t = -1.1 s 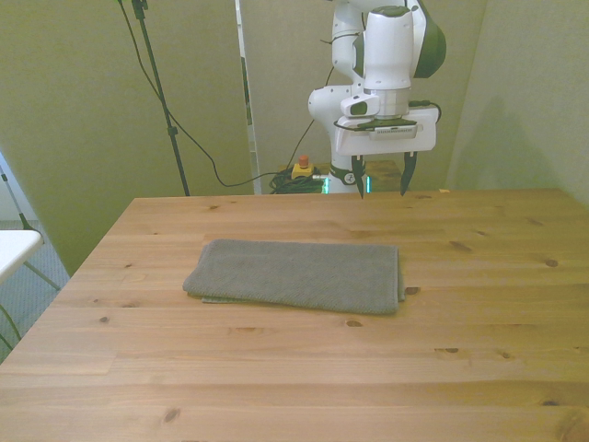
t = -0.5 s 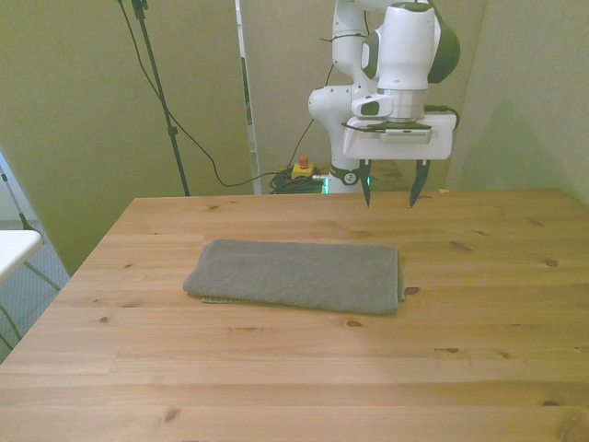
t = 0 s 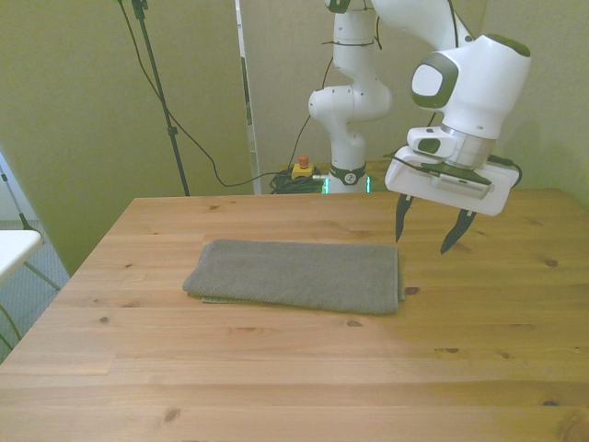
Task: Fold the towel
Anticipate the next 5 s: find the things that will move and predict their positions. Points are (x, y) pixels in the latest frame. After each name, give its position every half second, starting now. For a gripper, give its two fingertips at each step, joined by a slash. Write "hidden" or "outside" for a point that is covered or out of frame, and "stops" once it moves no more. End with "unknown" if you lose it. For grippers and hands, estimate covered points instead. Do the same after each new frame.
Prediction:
grey towel: (297, 275) (297, 275) (297, 275) (297, 275) (297, 275) (297, 275) (296, 275) (292, 274) (286, 273) (277, 271) (264, 267)
gripper: (396, 234)/(438, 244) (400, 256)/(440, 270) (395, 263)/(433, 278) (379, 262)/(416, 279) (362, 259)/(397, 279) (353, 259)/(389, 279) (352, 262)/(389, 279) (350, 266)/(374, 278) (355, 271)/(360, 273) (345, 253)/(346, 253) (302, 235)/(302, 235)

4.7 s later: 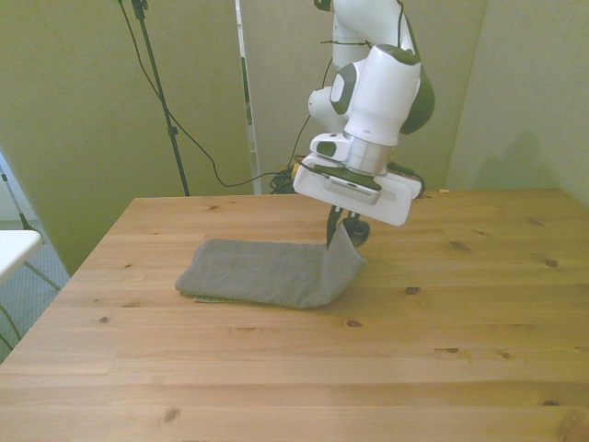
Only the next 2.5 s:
grey towel: (273, 271) (258, 265) (243, 258) (235, 258) (232, 261) (232, 263)
gripper: (329, 249)/(329, 250) (294, 228)/(295, 228) (257, 221)/(257, 221) (234, 230)/(234, 230) (217, 231)/(226, 233) (208, 202)/(229, 207)

